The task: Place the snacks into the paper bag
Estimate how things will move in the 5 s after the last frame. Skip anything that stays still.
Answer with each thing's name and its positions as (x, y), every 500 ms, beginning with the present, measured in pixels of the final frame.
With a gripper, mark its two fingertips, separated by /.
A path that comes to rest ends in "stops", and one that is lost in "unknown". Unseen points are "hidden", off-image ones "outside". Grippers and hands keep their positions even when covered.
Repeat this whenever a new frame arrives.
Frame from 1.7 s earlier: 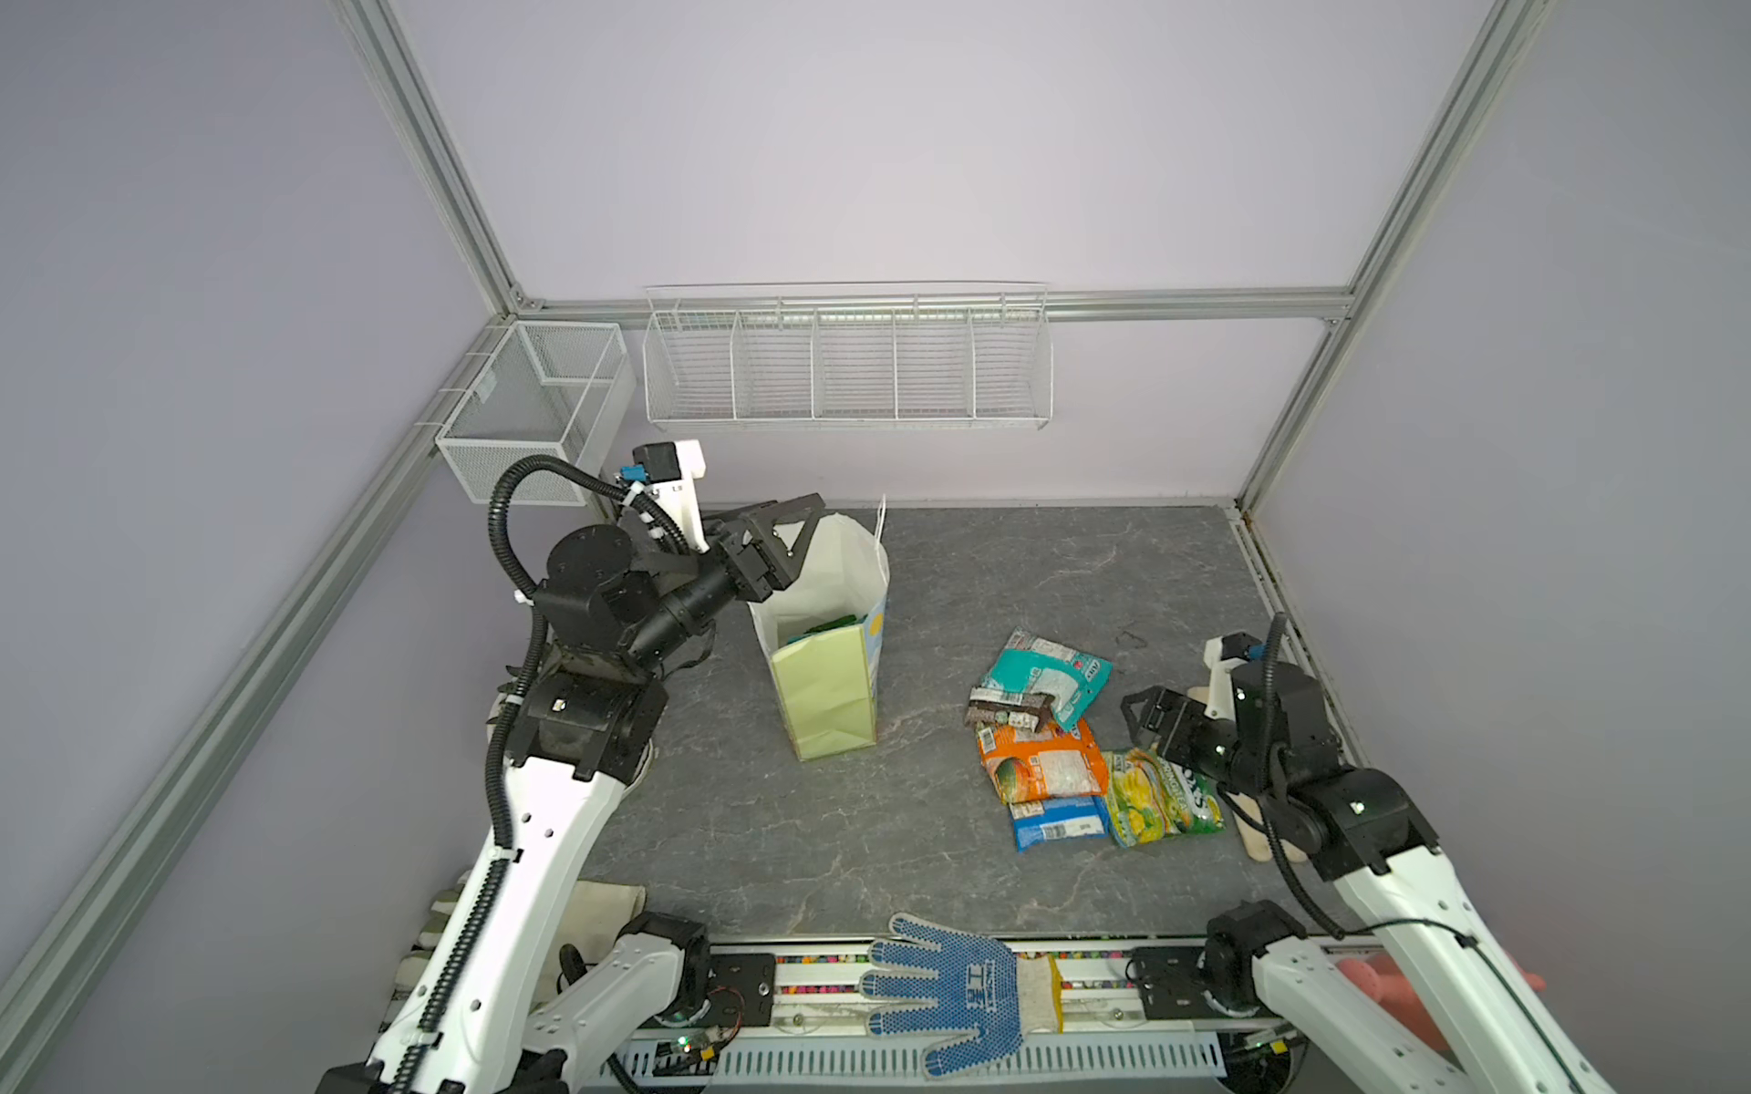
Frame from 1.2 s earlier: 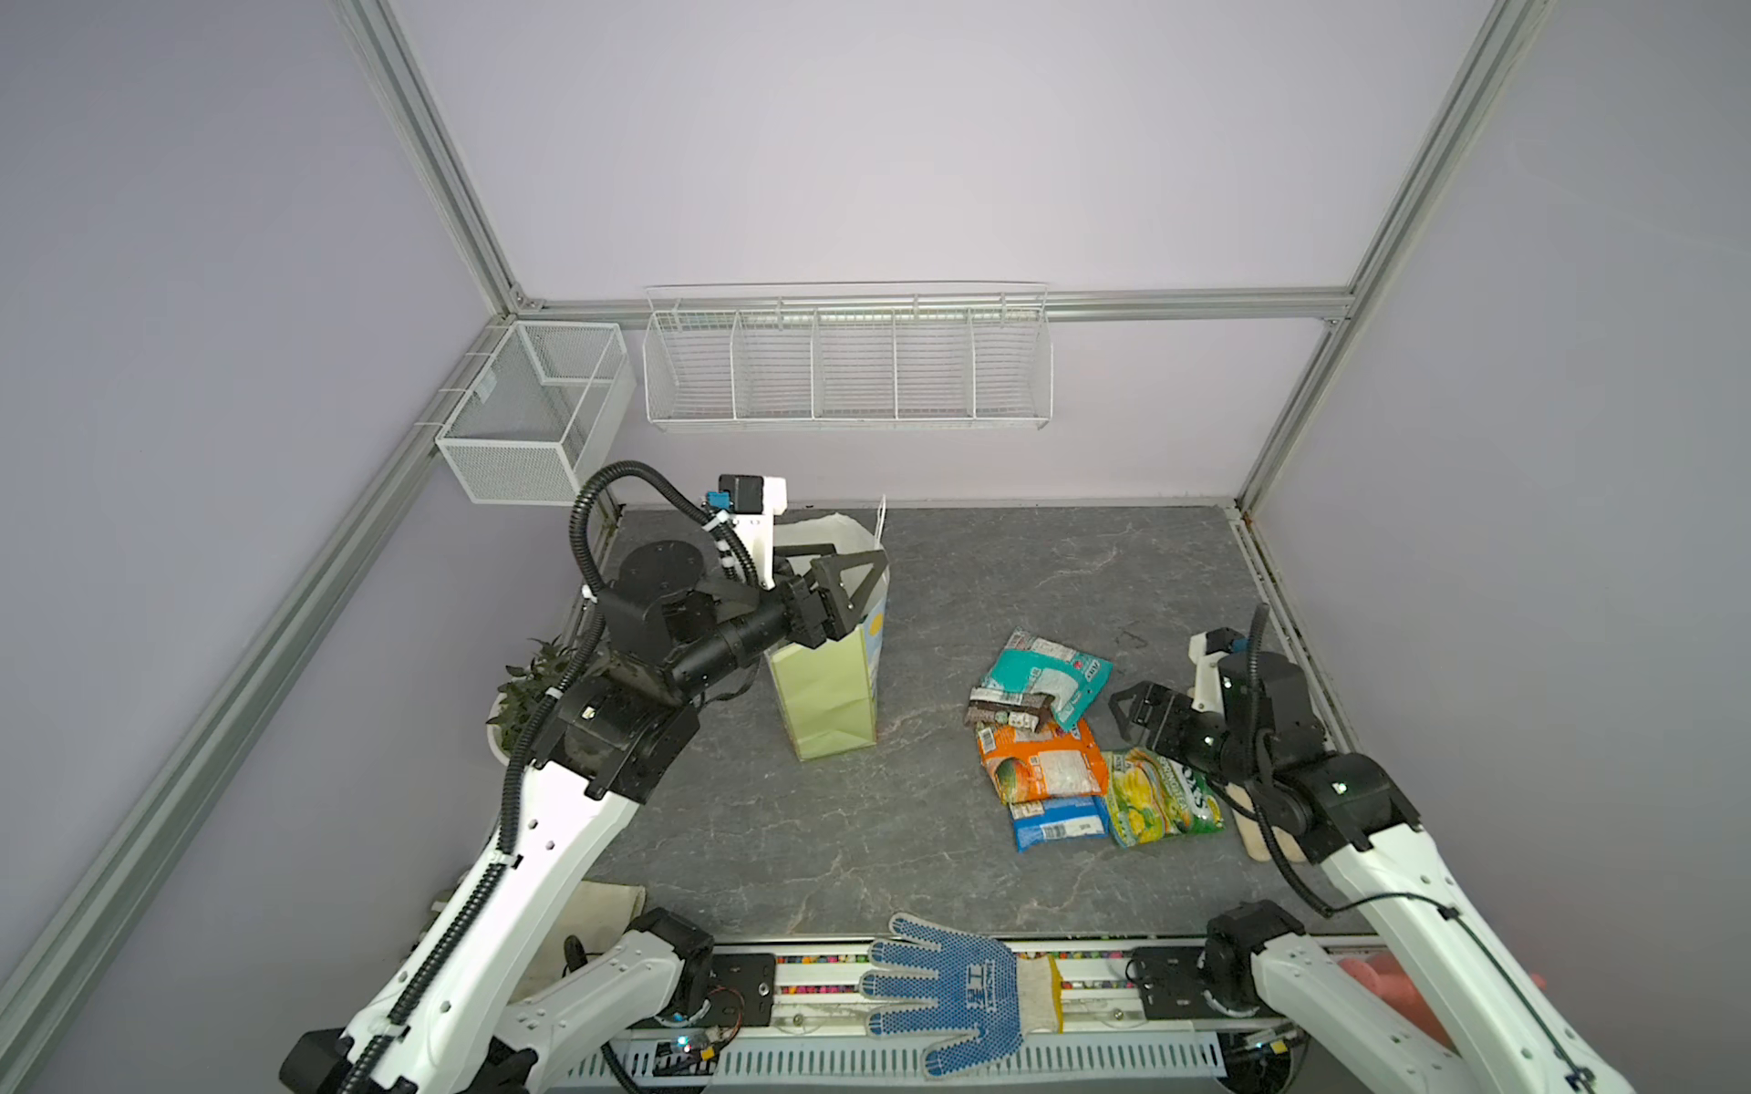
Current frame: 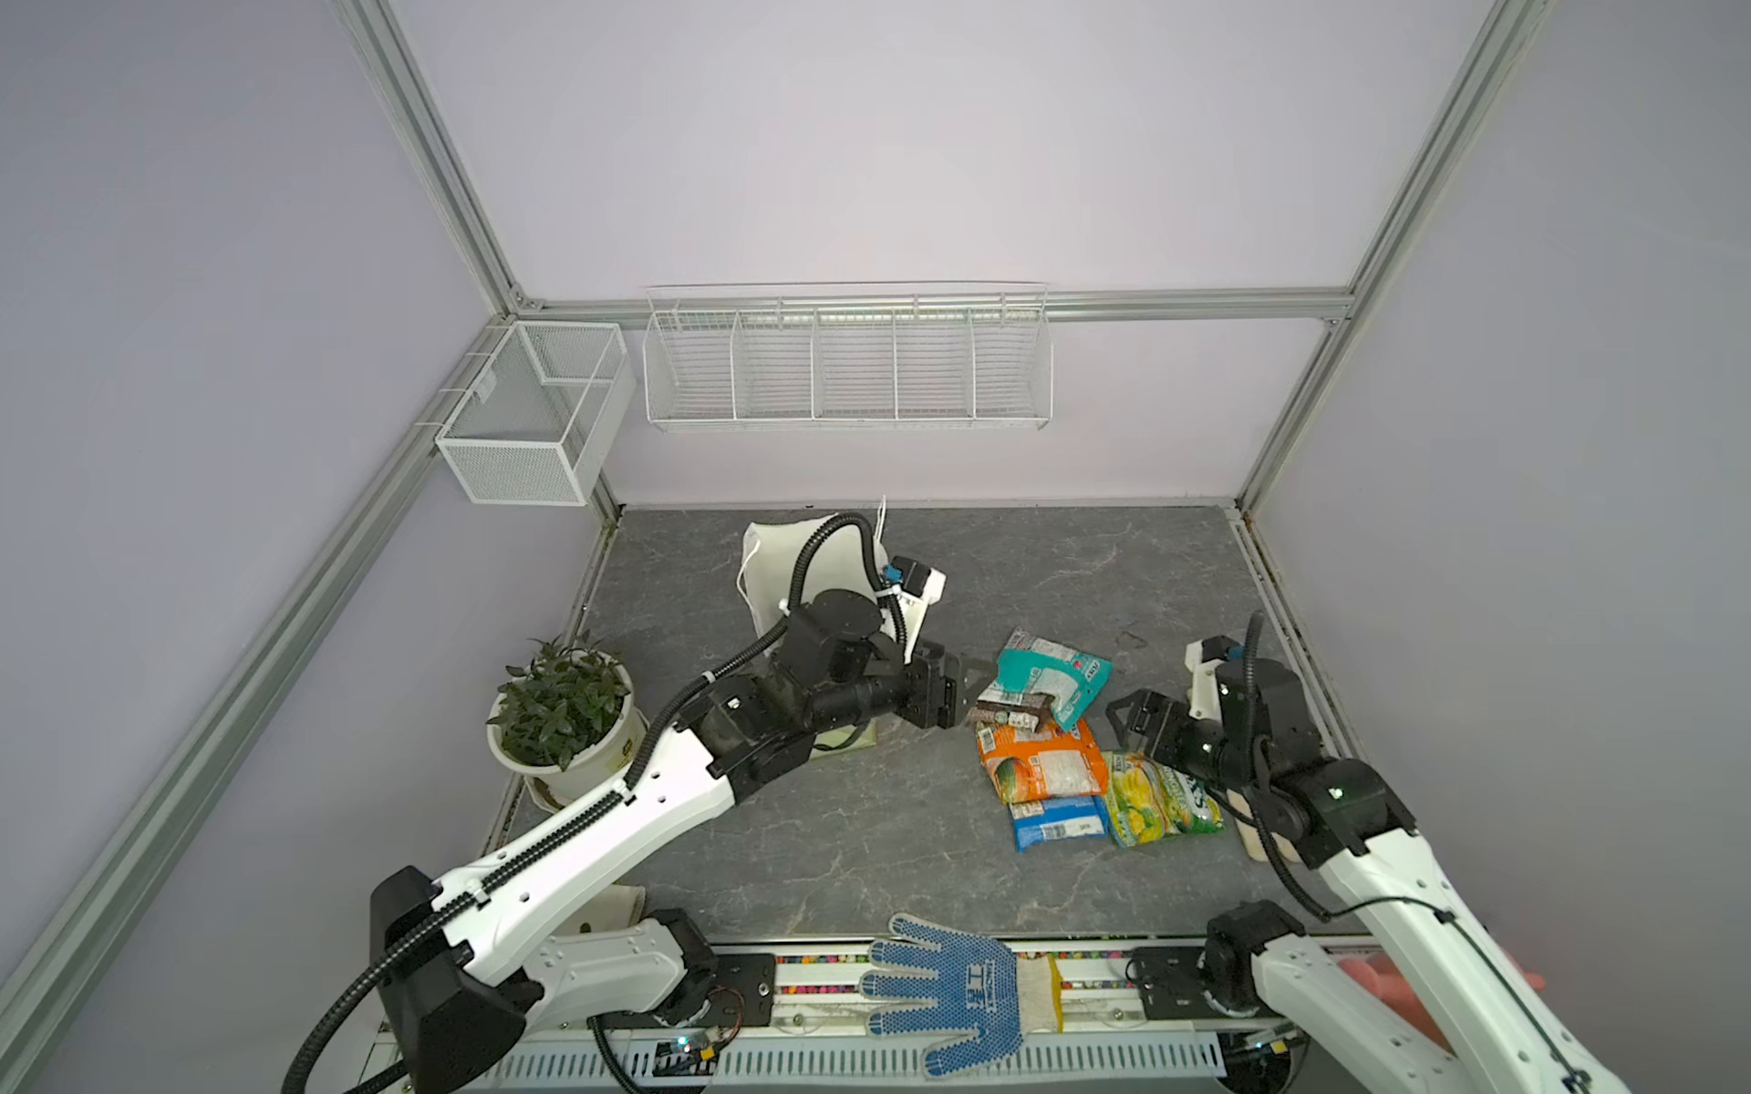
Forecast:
robot's left gripper: (944, 650)/(994, 671) (960, 687)/(1007, 701) (959, 724)/(1004, 731) (965, 751)/(1007, 753) (973, 770)/(1012, 771) (985, 784)/(1017, 785) (996, 787)/(1015, 787) (1006, 784)/(1012, 784) stops

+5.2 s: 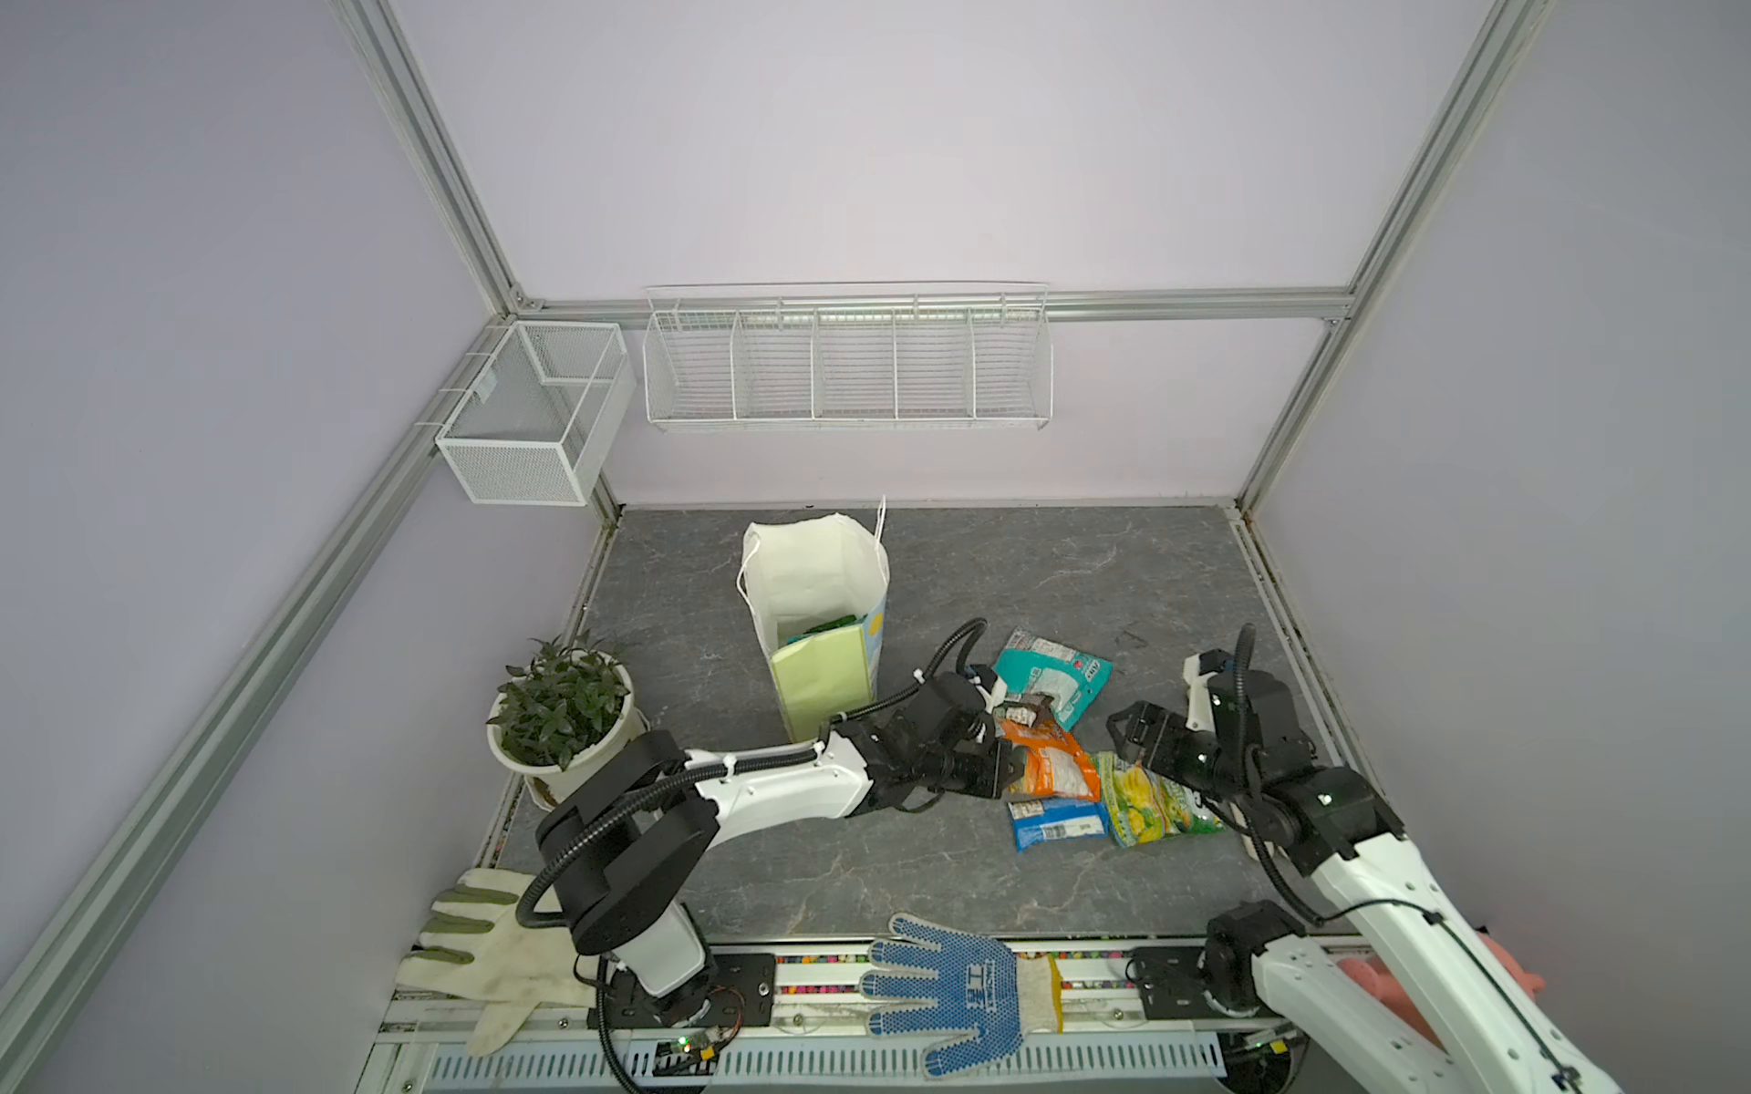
orange snack bag: (1045, 758) (1041, 758) (1038, 758) (1039, 751) (1038, 735) (1029, 708) (992, 669) (905, 639) (818, 609) (756, 584) (730, 567)
robot's left gripper: (1018, 772)/(1021, 773) (1017, 770)/(1020, 771) (1020, 764)/(1022, 764) (1018, 752)/(1021, 752) (1019, 744)/(1022, 745) (1011, 723)/(1014, 724) (973, 692)/(976, 693) (904, 665)/(907, 666) (820, 650)/(823, 651) (738, 638)/(742, 639) (732, 613)/(736, 614)

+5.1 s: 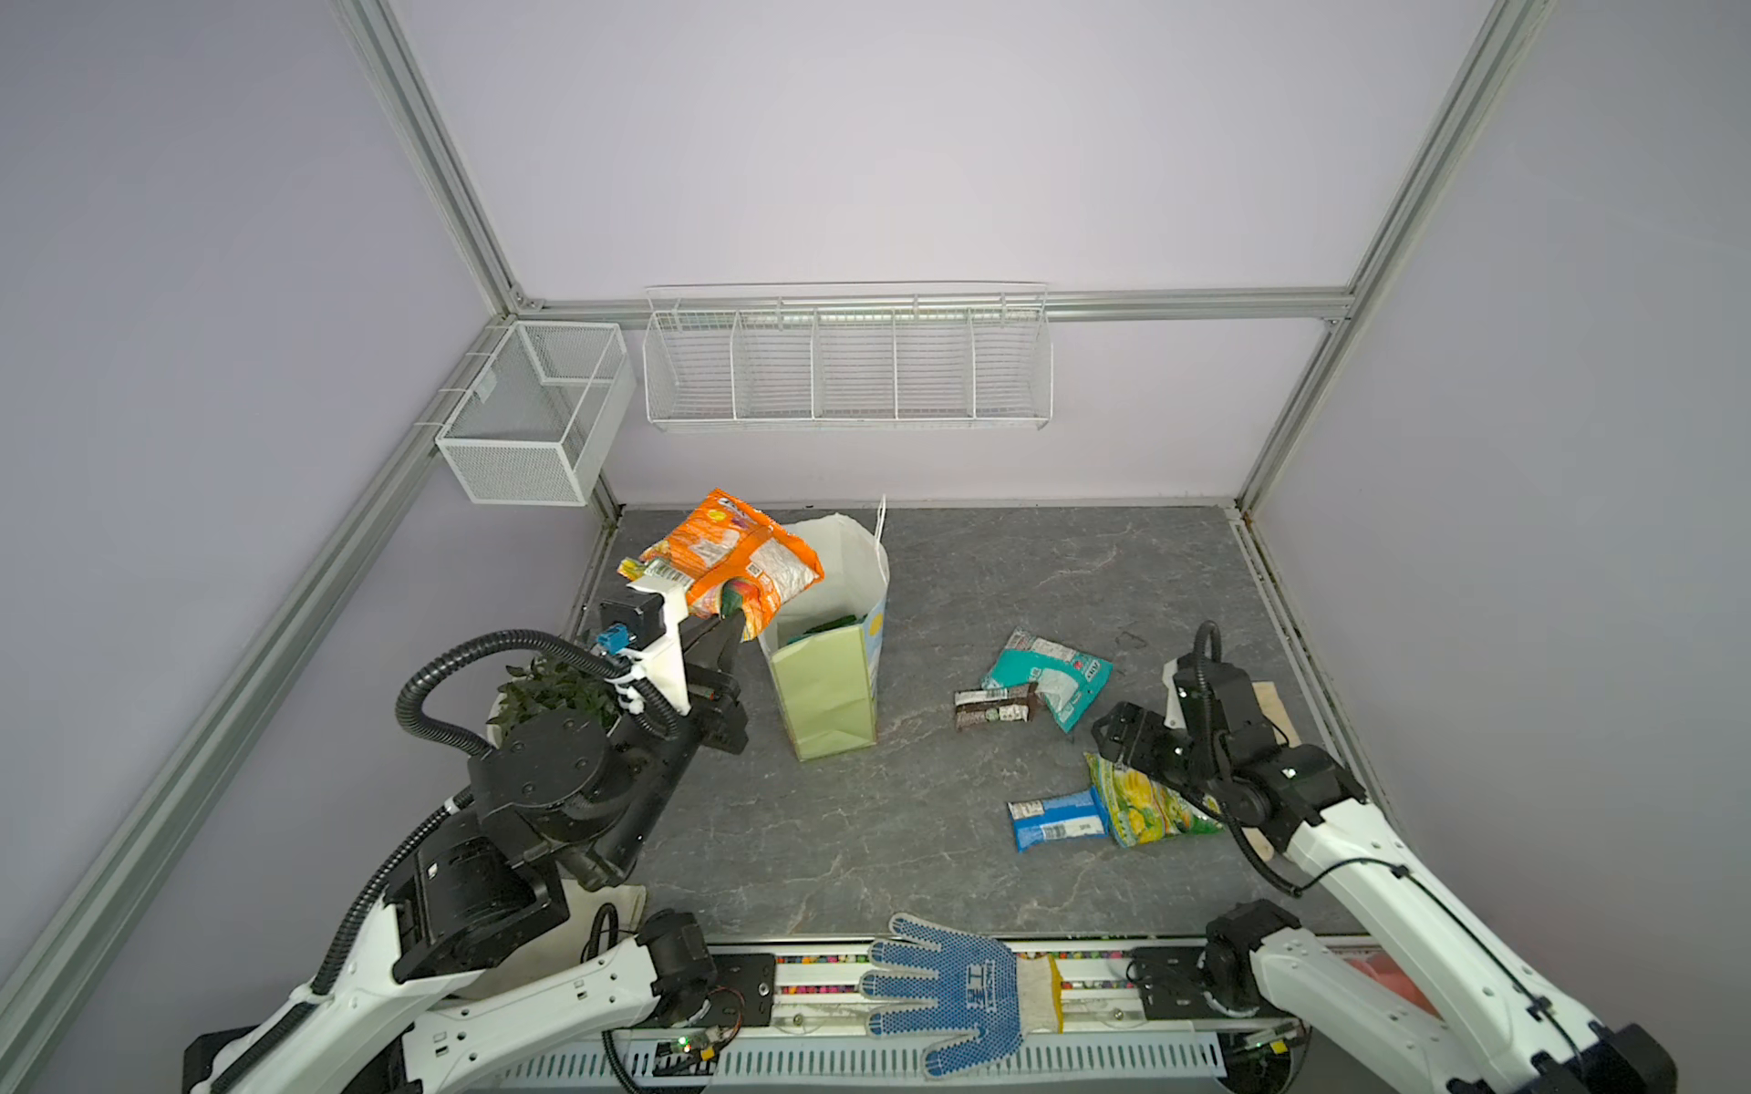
orange snack bag: (725, 563) (751, 559) (774, 555) (781, 555) (792, 559) (798, 566) (799, 567) hidden hidden hidden hidden
robot's left gripper: (739, 612)/(743, 613) (759, 602)/(763, 603) (785, 601)/(789, 602) (786, 590)/(790, 591) (801, 588)/(804, 589) (803, 583)/(807, 584) (805, 581)/(809, 582) (781, 567)/(823, 579) (772, 563)/(818, 575) (790, 574)/(835, 588) (846, 601)/(887, 620)

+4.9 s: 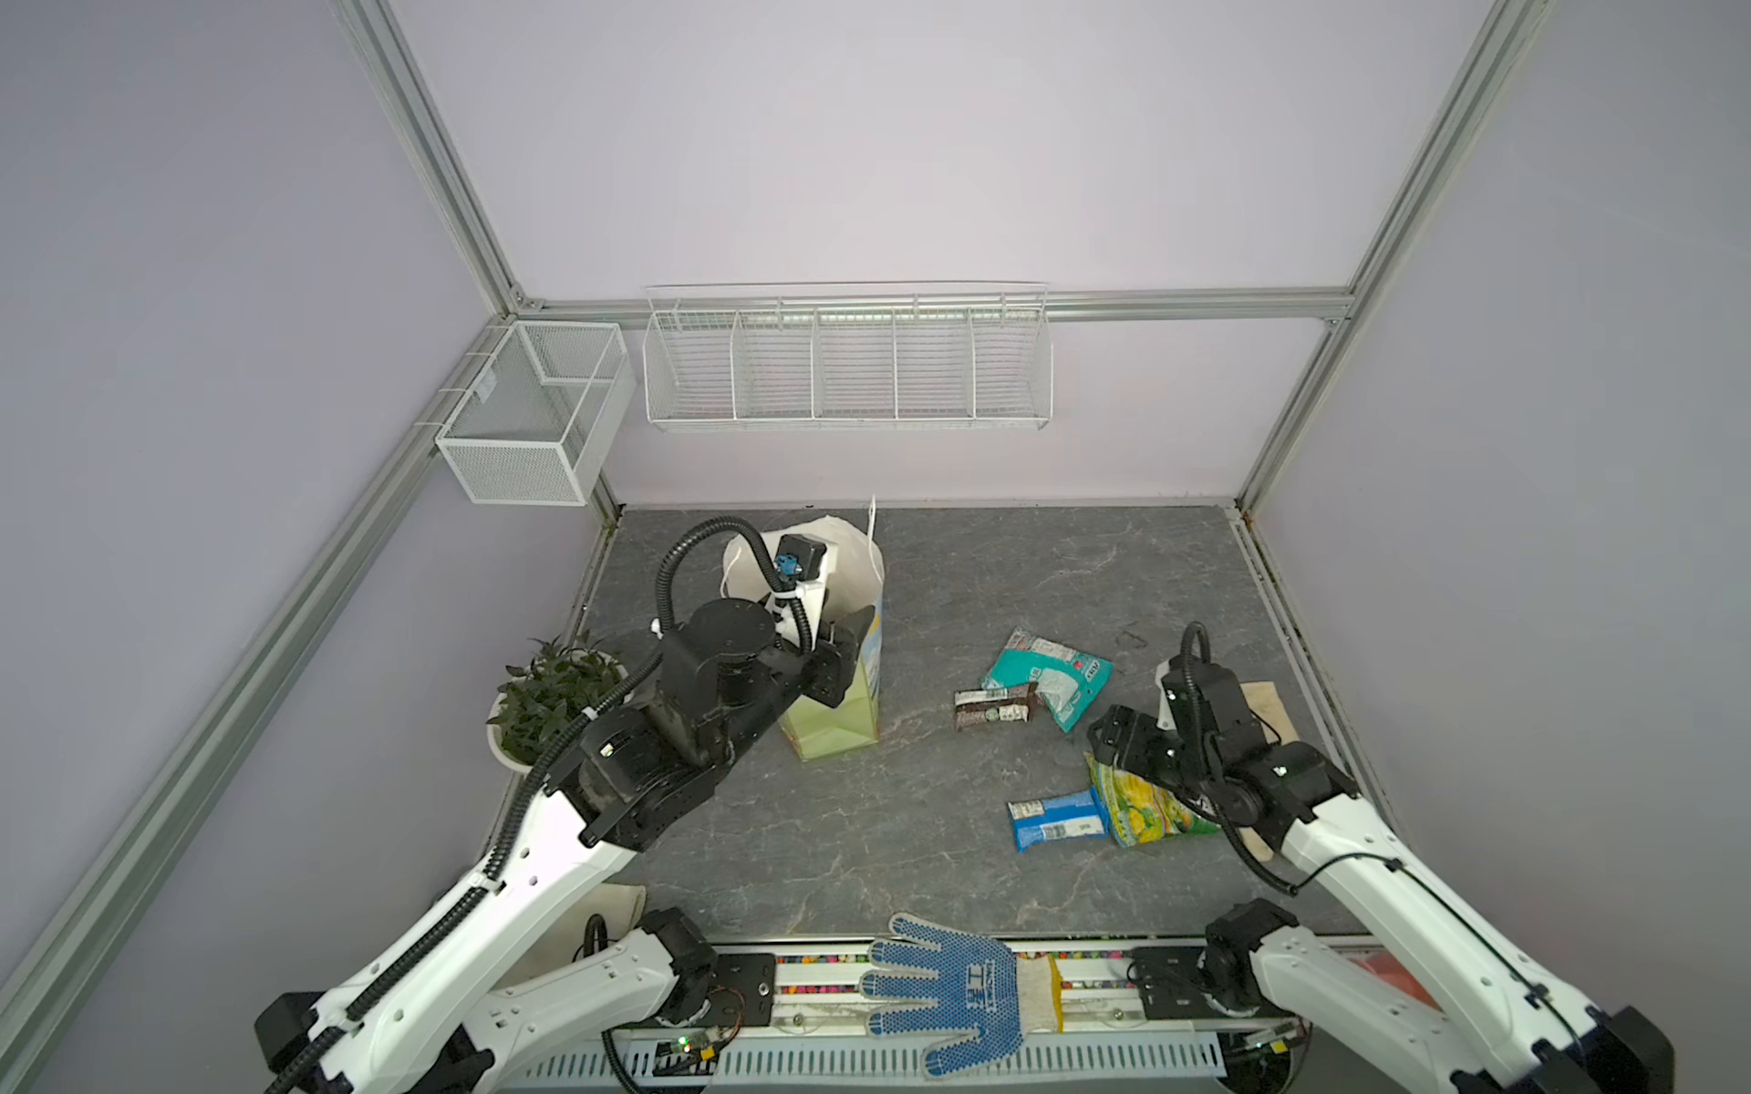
robot's left gripper: (829, 594)/(871, 611) (889, 625)/(927, 649) (921, 644)/(957, 670) (926, 679)/(959, 705) (929, 721)/(961, 746) (911, 751)/(943, 773) stops
robot's right gripper: (1092, 724)/(1146, 746) (1091, 725)/(1145, 747) (1090, 726)/(1144, 747) (1079, 750)/(1134, 777) (1055, 759)/(1113, 788) (1035, 760)/(1088, 795) (1031, 782)/(1083, 822) (1024, 790)/(1074, 833) (1023, 792)/(1065, 828) (1028, 795)/(1053, 814) (1033, 797)/(1040, 802)

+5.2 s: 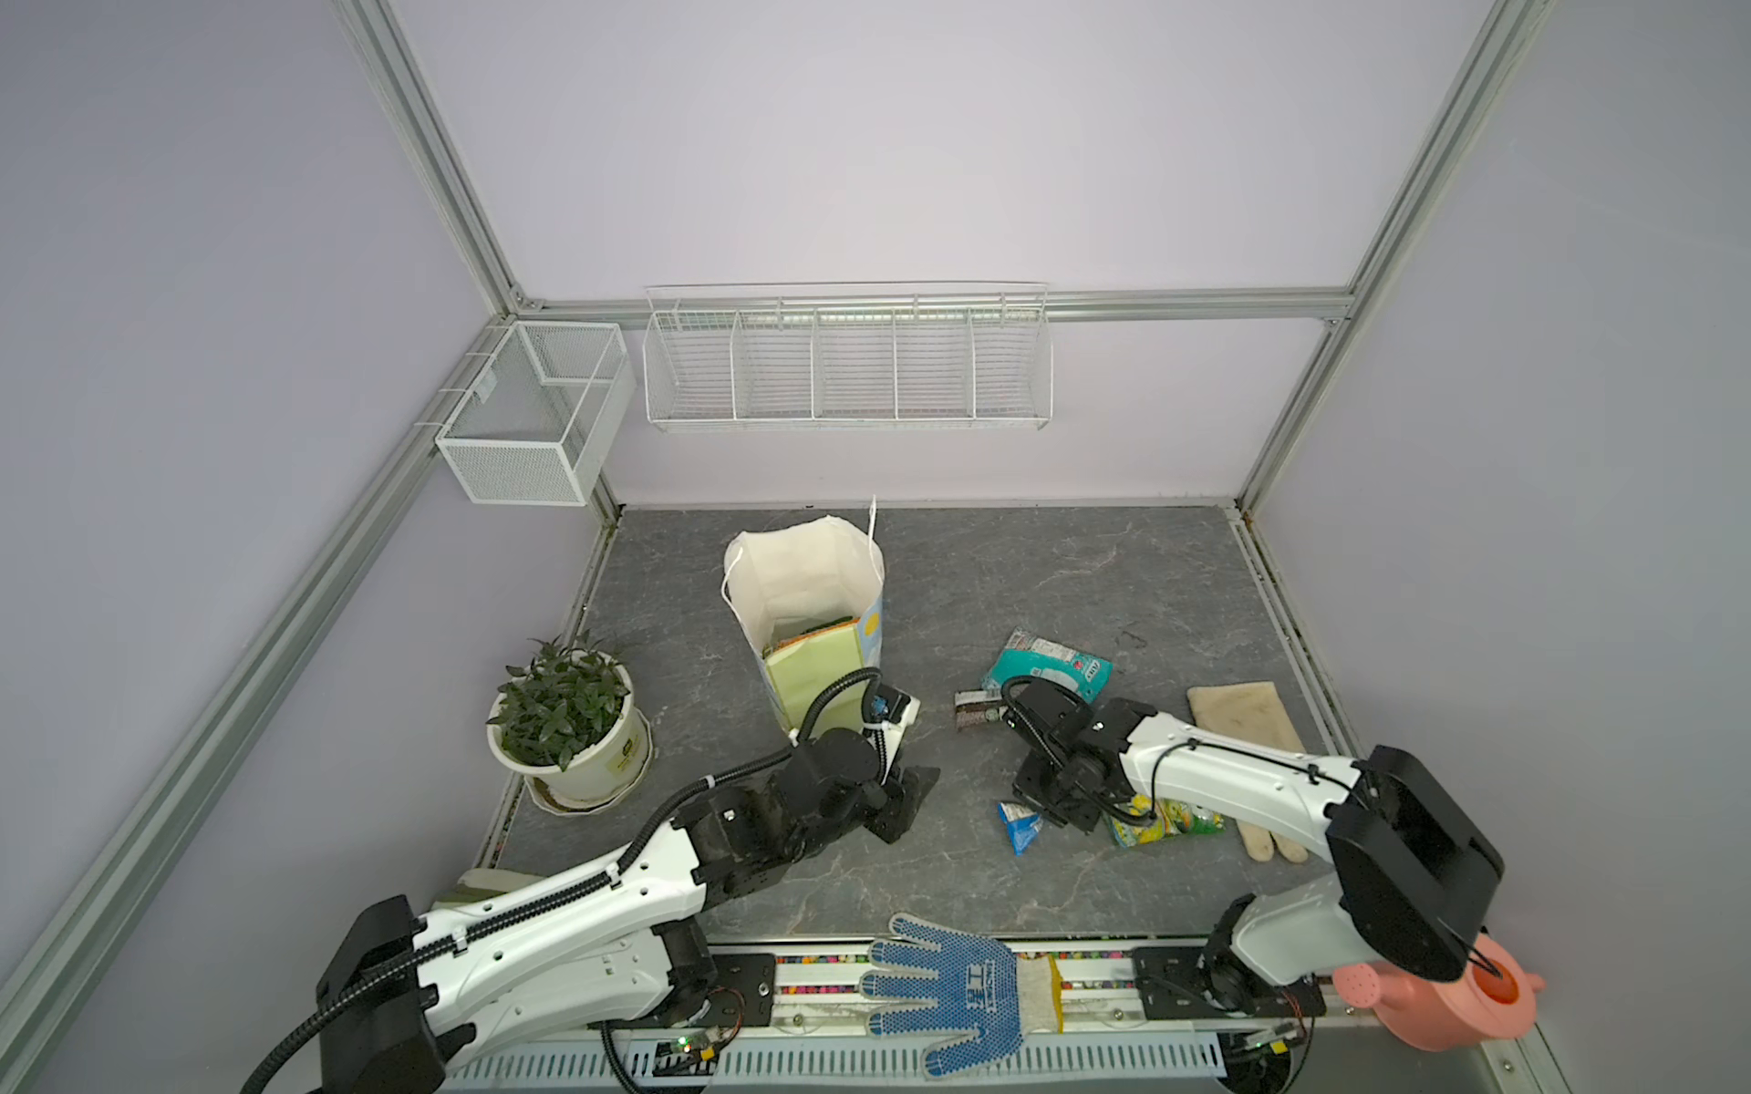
blue snack packet: (1040, 812) (1045, 790) (1051, 769) (1057, 726) (1052, 666) (1020, 615) (963, 588) (906, 561) (862, 540) (834, 538) (825, 541)
robot's left gripper: (902, 753)/(936, 774) (901, 754)/(935, 774) (897, 767)/(931, 786) (914, 787)/(947, 807) (923, 801)/(955, 822) (922, 807)/(954, 828) (912, 809)/(944, 830) (901, 810)/(933, 829) stops
robot's right gripper: (1035, 798)/(1038, 800) (1037, 775)/(1038, 776) (1048, 742)/(1050, 743) (1055, 710)/(1056, 711) (1052, 656)/(1054, 656) (1027, 608)/(1029, 608) (969, 574)/(971, 573) (904, 559)/(906, 559) (860, 534)/(862, 533) (830, 531)/(834, 530) (825, 532)/(828, 531)

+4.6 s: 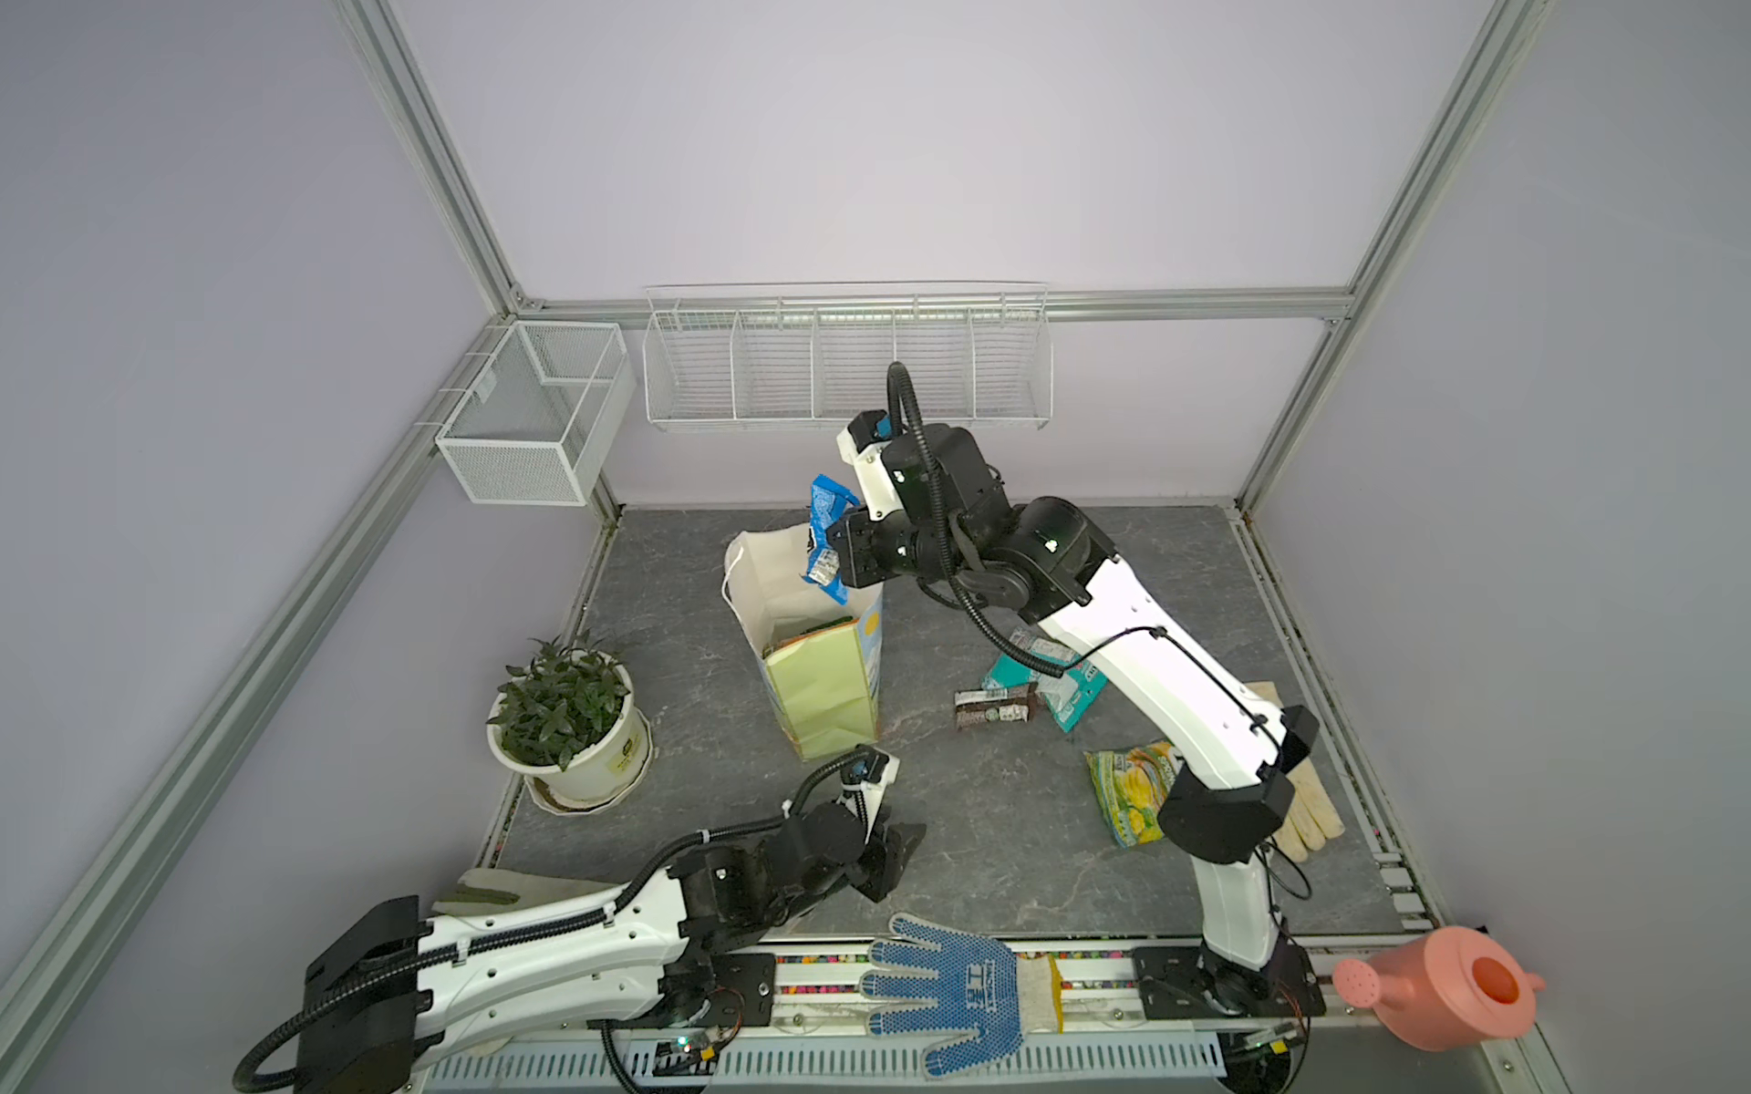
blue snack packet: (829, 539) (825, 541) (820, 542) (818, 588) (843, 624) stops
robot's left gripper: (890, 811)/(922, 830) (890, 812)/(921, 831) (888, 814)/(920, 833) (887, 813)/(919, 832) (885, 812)/(917, 830) (888, 815)/(921, 835) (915, 797)/(948, 819) (944, 778)/(977, 805) (976, 767)/(1007, 797) (997, 750)/(1025, 782) (994, 735)/(1020, 765)
robot's right gripper: (831, 532)/(834, 531) (825, 533)/(828, 532) (820, 529)/(825, 529) (811, 535)/(824, 533) (800, 536)/(822, 533) (819, 544)/(869, 531) (875, 576)/(931, 552) (996, 596)/(1053, 580) (1074, 626)/(1136, 616) (1136, 678)/(1200, 670) (1186, 707)/(1252, 705)

